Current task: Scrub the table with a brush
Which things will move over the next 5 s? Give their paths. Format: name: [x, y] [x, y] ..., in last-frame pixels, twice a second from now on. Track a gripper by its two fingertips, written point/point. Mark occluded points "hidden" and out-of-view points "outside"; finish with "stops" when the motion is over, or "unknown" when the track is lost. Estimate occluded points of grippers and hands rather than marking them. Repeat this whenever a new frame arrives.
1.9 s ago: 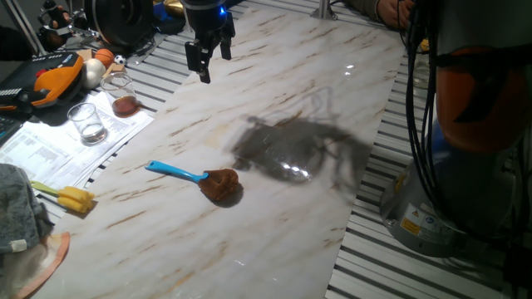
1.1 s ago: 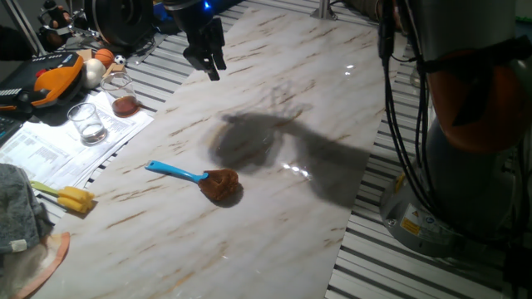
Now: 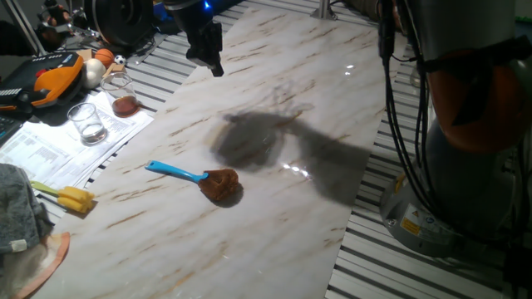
gripper: [219, 75]/[219, 75] [218, 75]/[218, 75] [218, 75]/[218, 75] [201, 96]/[206, 90] [180, 126]/[192, 113] [169, 153]/[181, 139] [172, 169]/[184, 155] [174, 175]/[186, 162] stops

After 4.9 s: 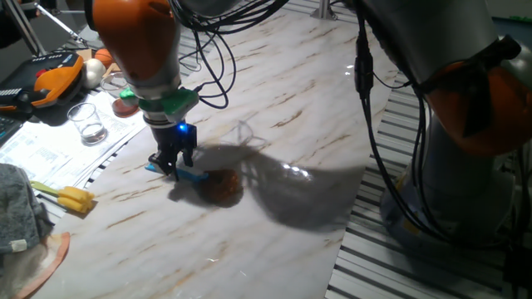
blue-handled scrub brush: [203, 179] [203, 179] [204, 180] [203, 177] [203, 174] [202, 170] [202, 164] [202, 162] [203, 161] [204, 161] [194, 164]
gripper: [175, 178]/[187, 166] [174, 176]/[187, 164] [176, 181]/[186, 171] [177, 178]/[184, 171] [178, 171]/[182, 168] [178, 164]/[181, 161] [178, 156]/[181, 153] [179, 155]/[182, 151] [179, 155]/[182, 151] [179, 155]/[182, 151] [167, 156]/[170, 153]

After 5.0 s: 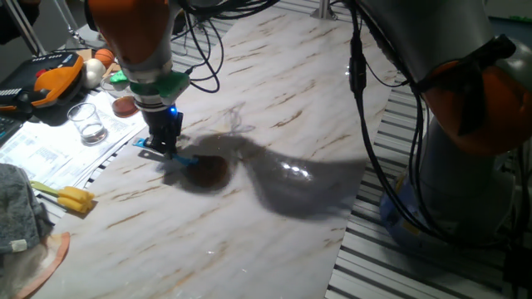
blue-handled scrub brush: [194, 164] [187, 157] [188, 146] [194, 135] [197, 132] [197, 132] [198, 132] [203, 130] [209, 128] [211, 128] [204, 137]
gripper: [167, 156]/[170, 153] [160, 150]/[163, 147] [162, 141]/[164, 138] [170, 132]/[172, 129] [181, 127]/[183, 123] [176, 129]/[178, 125] [174, 130]/[177, 126] [179, 127]/[181, 123] [186, 124]/[188, 120] [189, 125]/[190, 121] [182, 132]/[184, 128]

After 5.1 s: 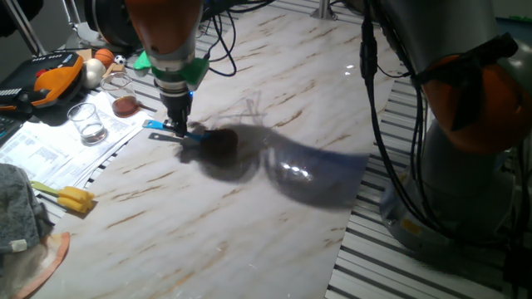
blue-handled scrub brush: [203, 139] [206, 130] [208, 125] [205, 132] [197, 146] [191, 154] [197, 142] [200, 136] [199, 139] [197, 142] [198, 145]
gripper: [180, 134]/[182, 130] [185, 128]/[186, 125] [186, 124]/[187, 121] [183, 130]/[184, 126] [173, 142]/[176, 138] [166, 151]/[169, 148] [173, 139]/[175, 135] [179, 128]/[180, 124] [178, 129]/[180, 125] [174, 138]/[176, 134] [172, 141]/[178, 132]

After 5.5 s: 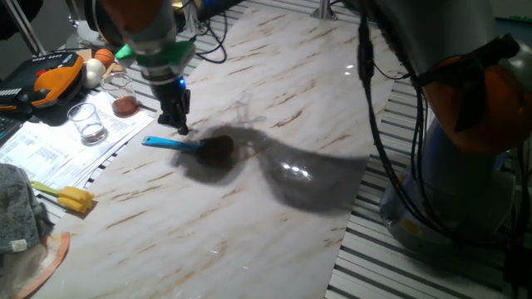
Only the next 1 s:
gripper: [182, 134]/[183, 132] [191, 129]/[191, 129] [190, 130]/[190, 130]

